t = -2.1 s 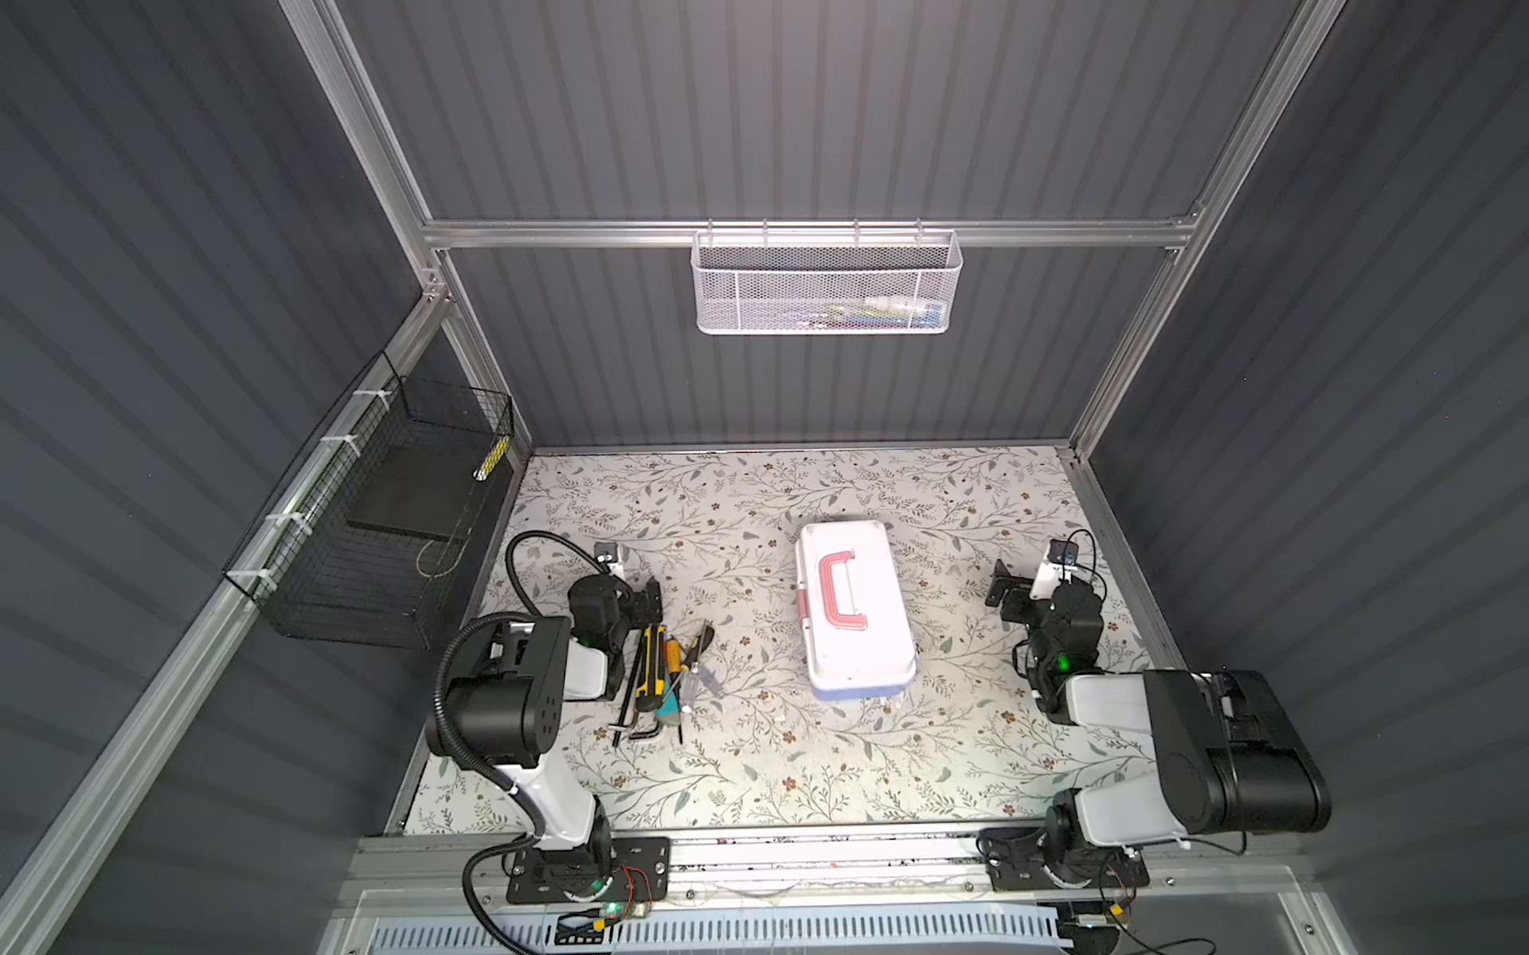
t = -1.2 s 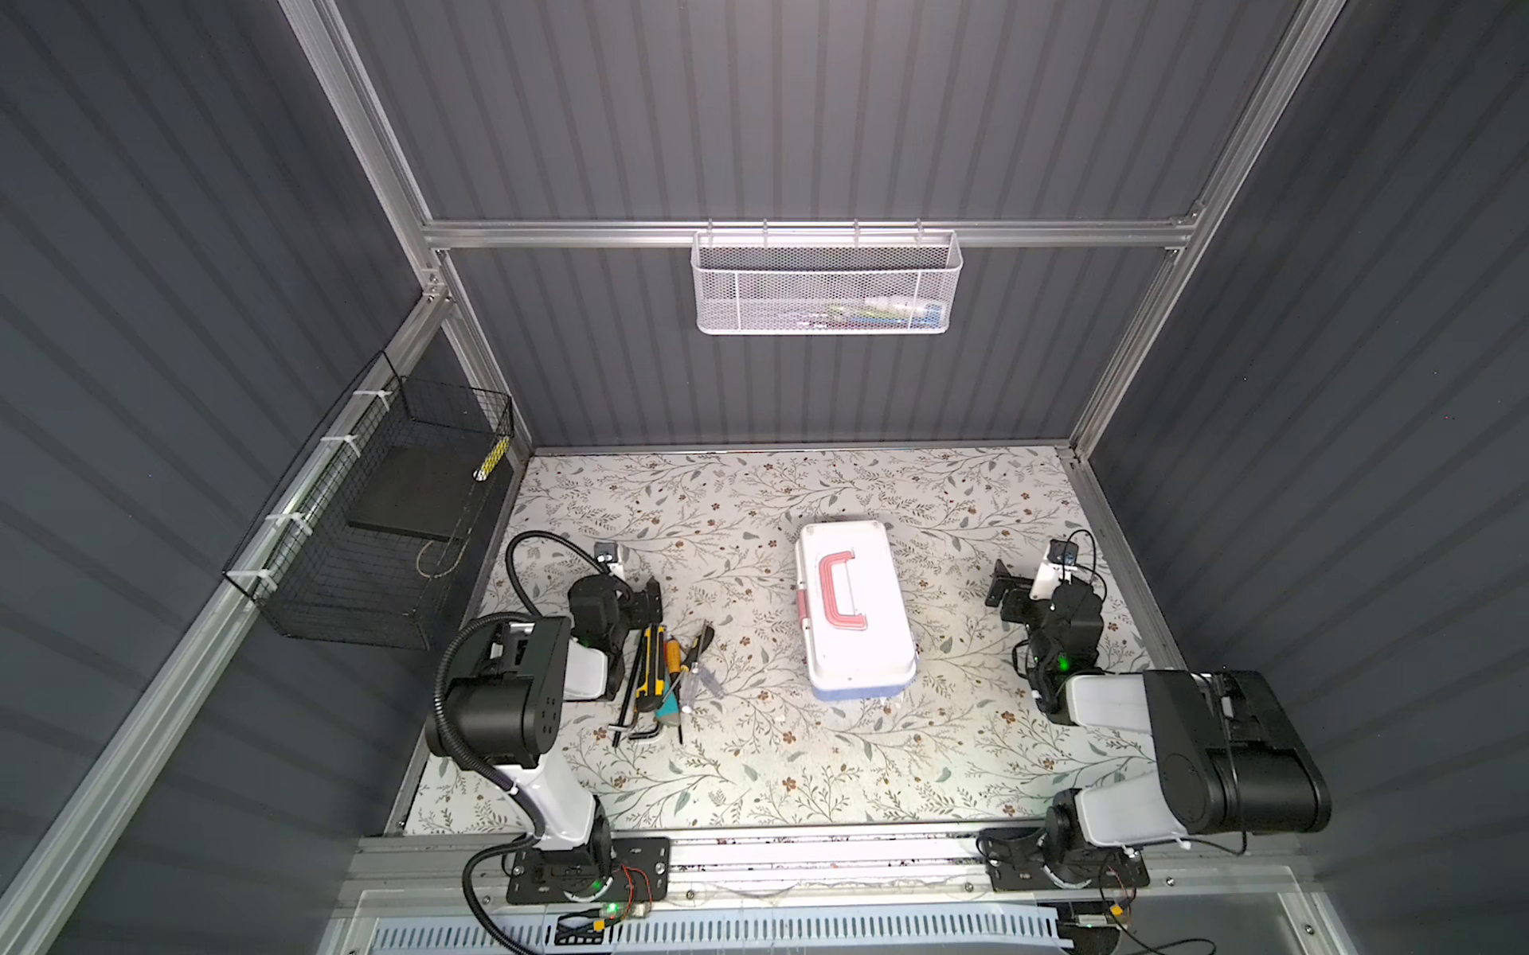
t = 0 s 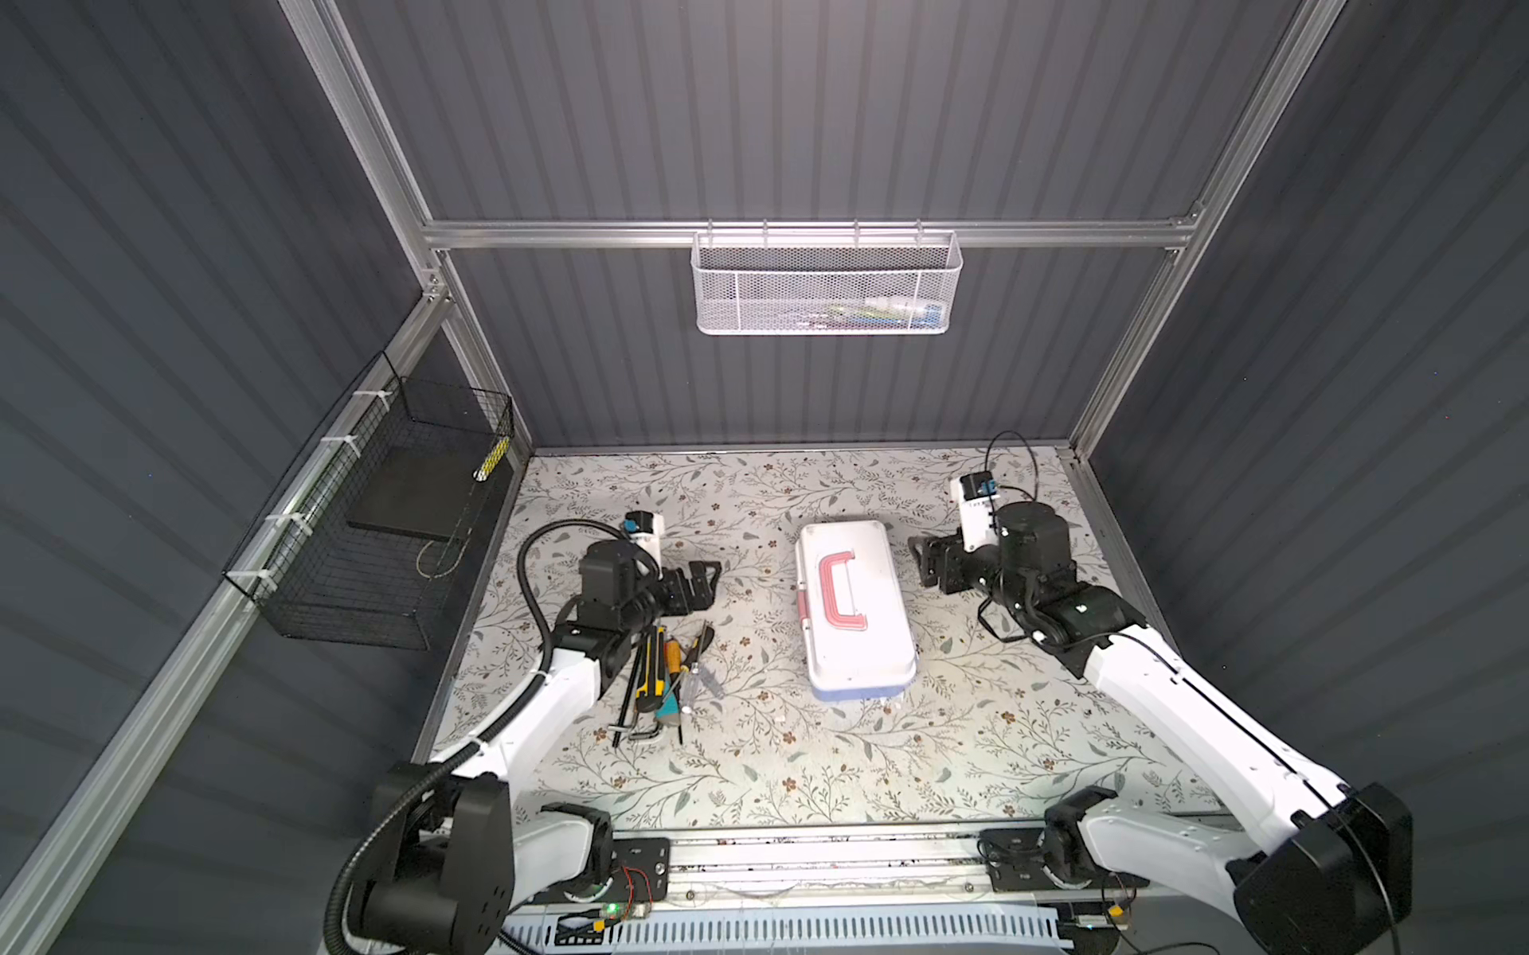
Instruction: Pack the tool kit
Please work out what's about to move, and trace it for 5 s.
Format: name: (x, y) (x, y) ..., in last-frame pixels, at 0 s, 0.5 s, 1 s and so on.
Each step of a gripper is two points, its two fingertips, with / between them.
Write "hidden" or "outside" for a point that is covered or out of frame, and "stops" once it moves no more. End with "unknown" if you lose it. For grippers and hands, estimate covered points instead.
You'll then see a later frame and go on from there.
robot's left gripper: (668, 570)/(717, 566) (714, 614)/(759, 608) (741, 624)/(787, 619) (746, 613)/(792, 608) (756, 604)/(803, 601) (748, 603)/(796, 598) (741, 607)/(791, 603) (741, 608)/(792, 605) (726, 613)/(779, 609) (716, 615)/(770, 612) (717, 621)/(770, 618)
robot's right gripper: (909, 542)/(955, 533) (850, 601)/(888, 596) (816, 597)/(853, 596) (799, 596)/(838, 598) (791, 590)/(830, 595) (789, 584)/(816, 593) (805, 586)/(819, 595) (831, 589)/(839, 598) (853, 584)/(867, 594) (862, 574)/(899, 575) (848, 598)/(887, 588)

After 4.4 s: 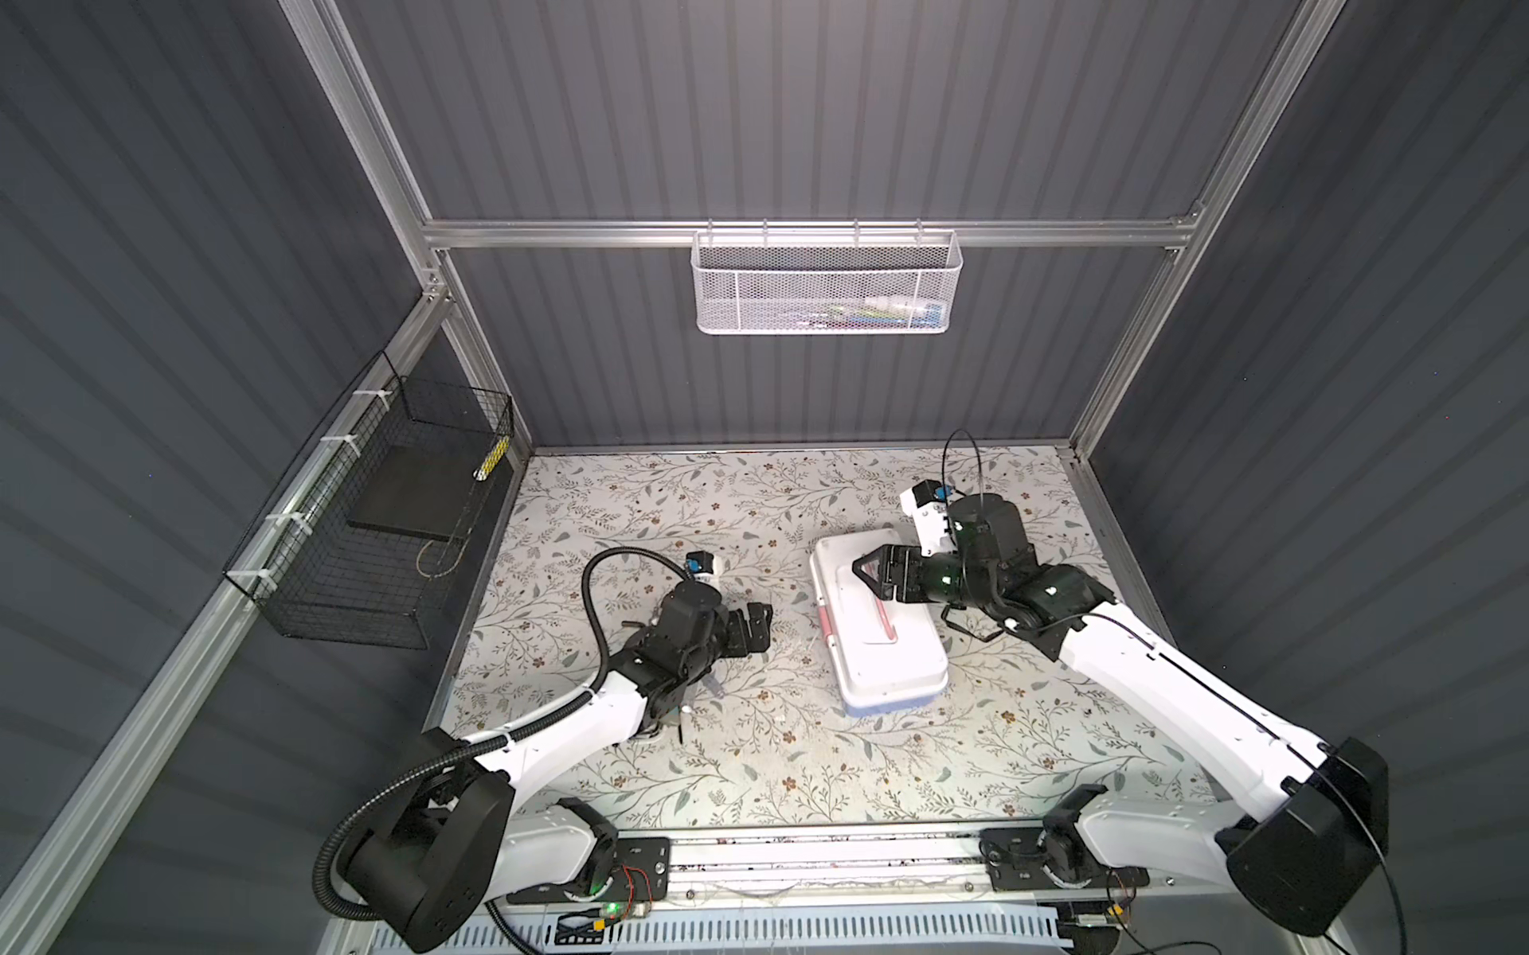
robot's left gripper: (717, 613)/(771, 610) (716, 618)/(770, 615) (720, 624)/(773, 621) (721, 626)/(774, 623) (717, 627)/(770, 624) (717, 614)/(772, 611) (740, 611)/(792, 610) (773, 603)/(823, 600) (810, 604)/(861, 604) (829, 593)/(884, 587) (829, 615)/(886, 610)
robot's right gripper: (855, 566)/(889, 568) (850, 594)/(891, 585) (864, 600)/(893, 591) (877, 598)/(893, 594) (878, 599)/(884, 598) (843, 613)/(849, 613) (874, 598)/(876, 600) (908, 604)/(911, 606) (923, 621)/(926, 623) stops

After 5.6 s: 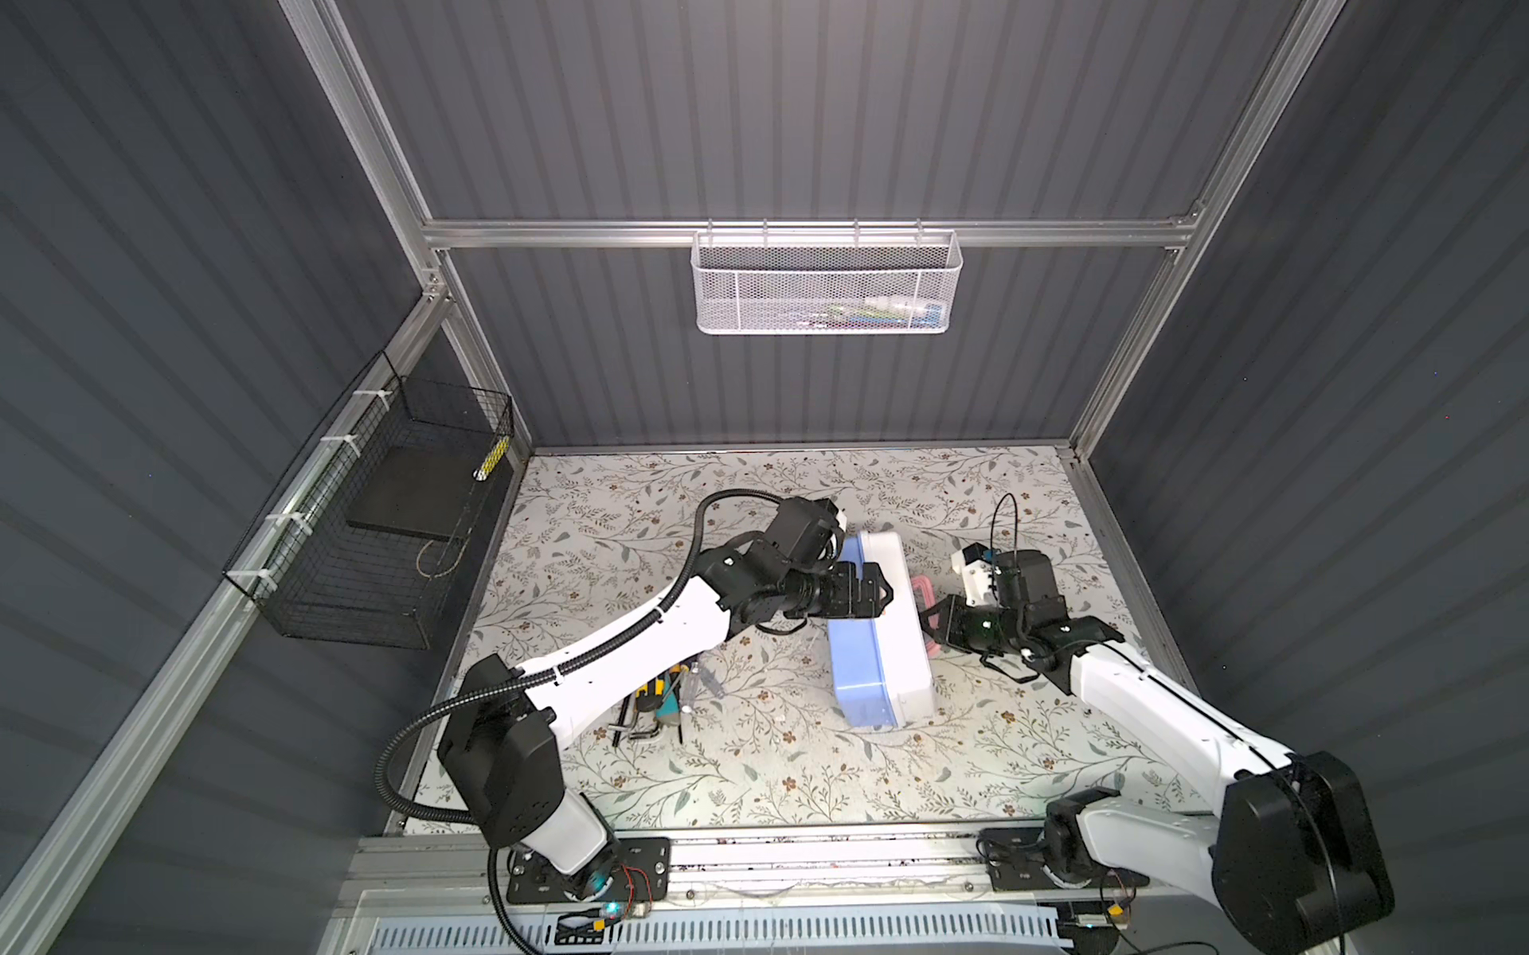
robot's left gripper: (834, 598)/(892, 596) (842, 606)/(898, 600) (861, 605)/(912, 594) (878, 603)/(923, 591) (823, 586)/(877, 581) (777, 601)/(833, 596) (759, 618)/(814, 616) (758, 630)/(814, 628) (765, 638)/(819, 636) stops
robot's right gripper: (917, 621)/(920, 623) (916, 621)/(920, 623) (918, 620)/(923, 622) (915, 620)/(920, 621) (924, 607)/(929, 608) (898, 610)/(902, 611) (902, 600)/(906, 602) (911, 605)/(913, 607) (909, 602)/(911, 605) (913, 600)/(915, 602) (954, 597)/(956, 600)

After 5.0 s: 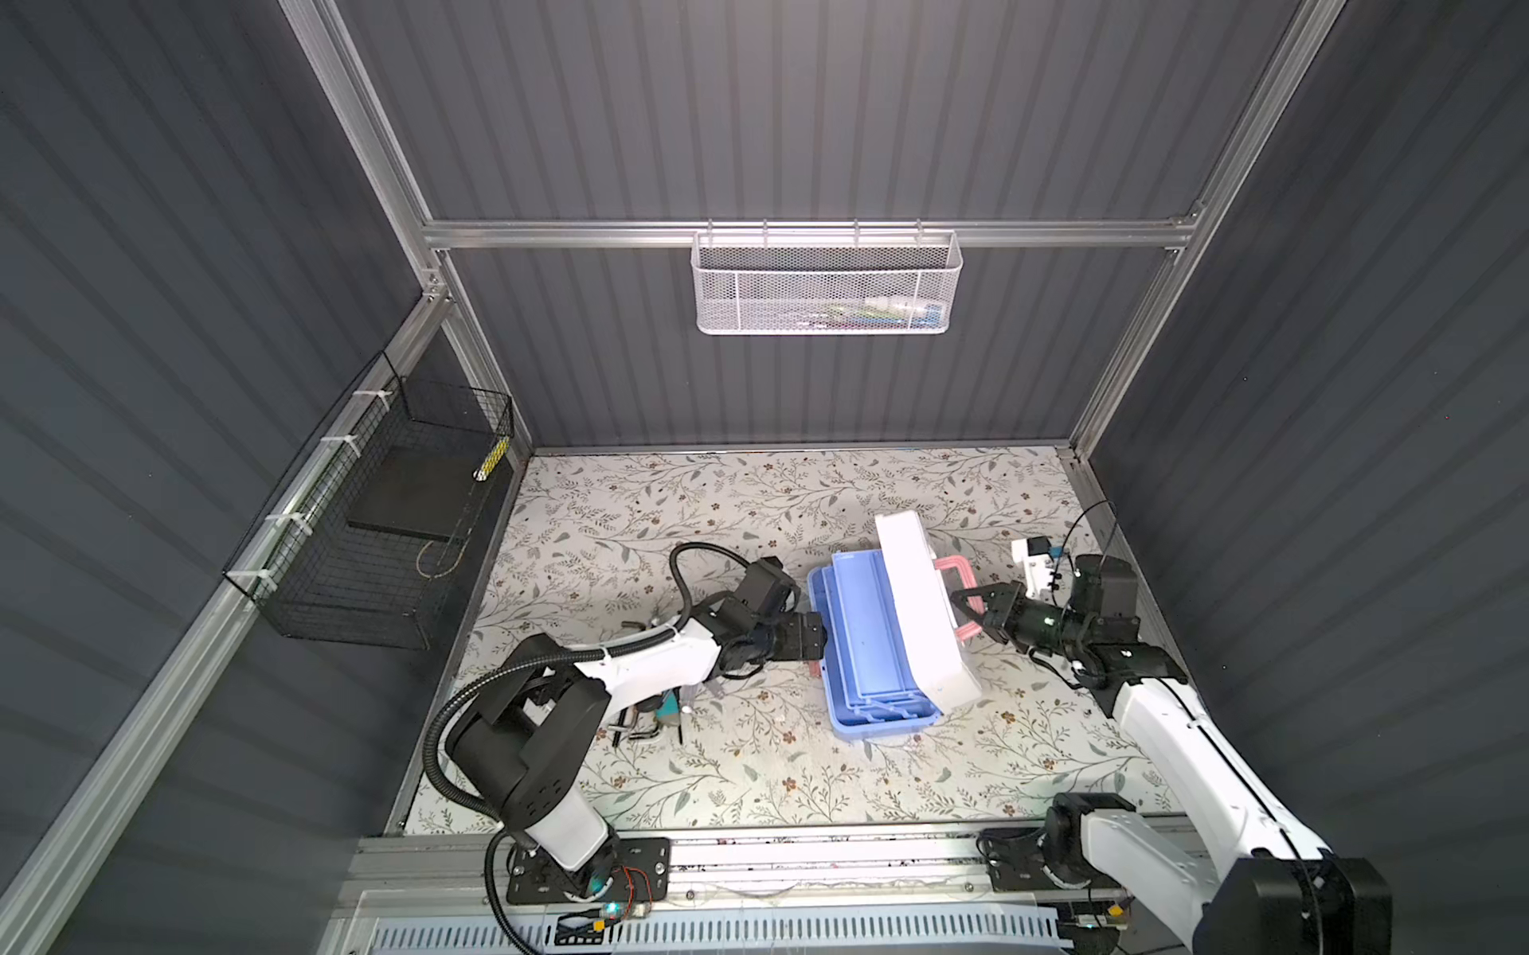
white and blue toolbox: (894, 628) (908, 626) (916, 626) (922, 629) stops
robot's left gripper: (770, 638)/(823, 635) (770, 638)/(823, 635) (773, 639)/(826, 636) (777, 640)/(828, 637) (781, 639)/(832, 636) (777, 632)/(830, 629) (642, 605)/(706, 592) (580, 684)/(637, 650) (592, 692)/(644, 655) stops
robot's right gripper: (954, 597)/(956, 600) (977, 601)/(982, 608) (1002, 594)/(1012, 610) (1020, 596)/(1030, 612) (1033, 603)/(1042, 616) (1002, 600)/(1020, 609) (874, 605)/(895, 601) (725, 675)/(745, 662) (687, 670)/(708, 659) stops

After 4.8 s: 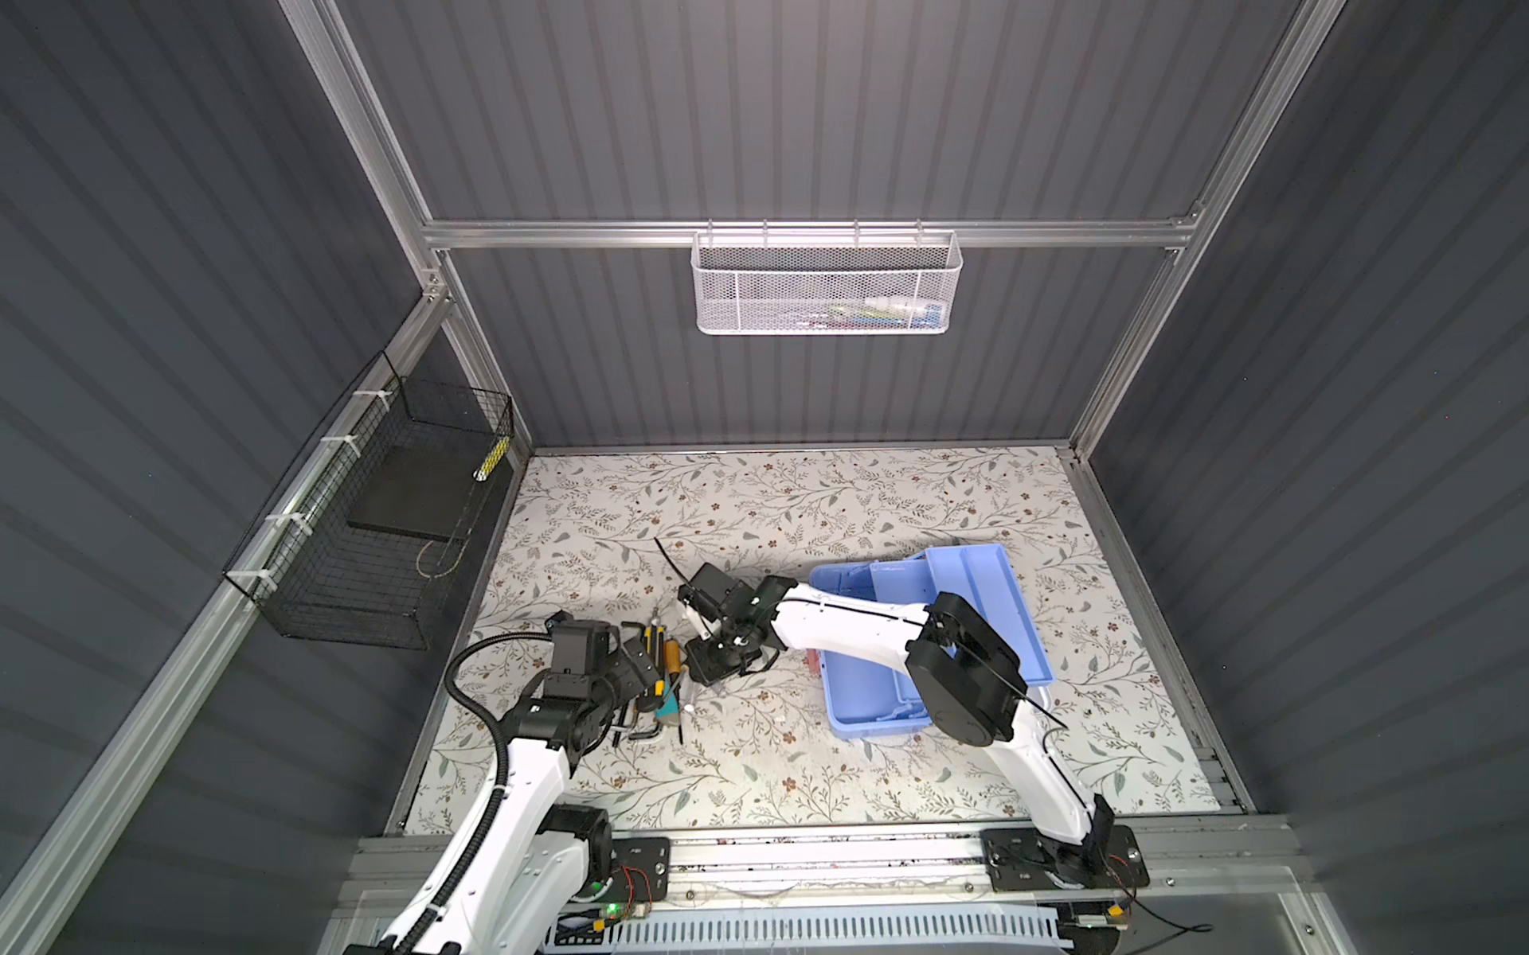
black and yellow screwdriver: hidden hidden (693, 654) hidden hidden (710, 668) (734, 661) (752, 657) (757, 645) (765, 625) (767, 621)
clear-handled screwdriver: (707, 683) (707, 683) (712, 673) hidden hidden hidden hidden hidden hidden (726, 599) hidden
clear-handled screwdriver: (693, 685) (693, 685) (693, 685) (693, 685) (696, 685) (699, 685) (707, 685) (713, 685) (722, 676) (734, 662) (736, 659)
robot's right gripper: (691, 678)/(708, 670) (702, 671)/(714, 666) (728, 661)/(746, 653) (710, 694)/(727, 677) (709, 694)/(723, 679) (727, 693)/(733, 686) (763, 679)/(769, 672) (775, 693)/(781, 686) (770, 656)/(777, 650) (744, 636)/(752, 631) (889, 594)/(898, 592)

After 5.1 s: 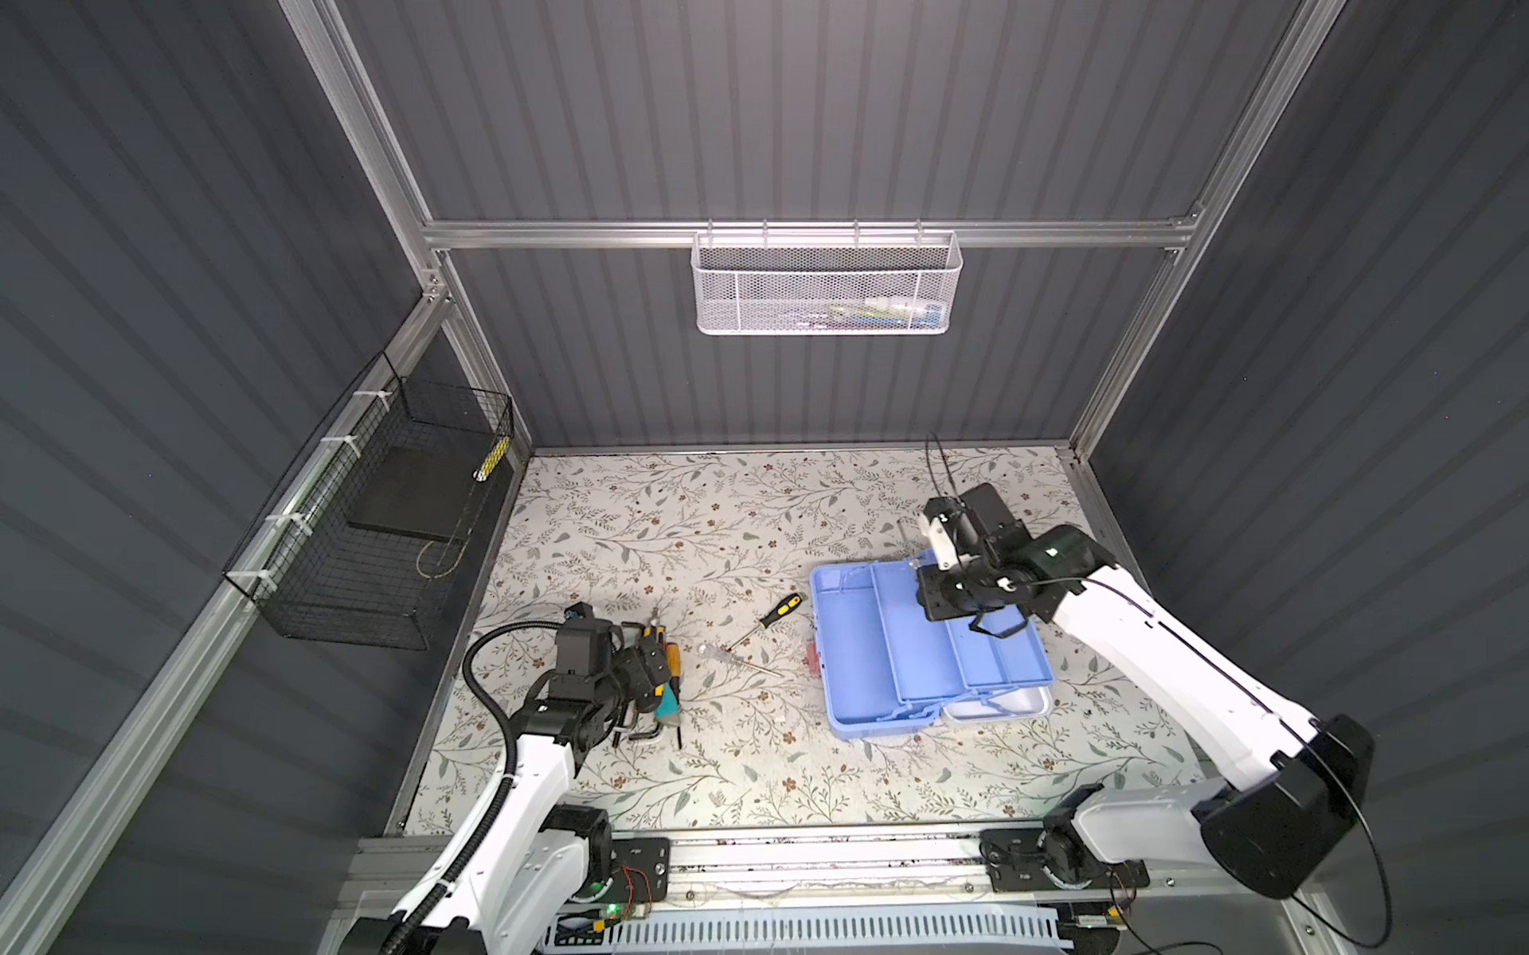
robot's right gripper: (921, 598)/(930, 597) (968, 648)/(979, 648) (964, 644)/(993, 643) (846, 606)/(871, 585) (751, 677)/(764, 653) (741, 679)/(752, 660) (737, 677)/(747, 659) (716, 674)/(722, 663) (726, 657)/(733, 650) (854, 565)/(863, 561) (943, 596)/(953, 595)

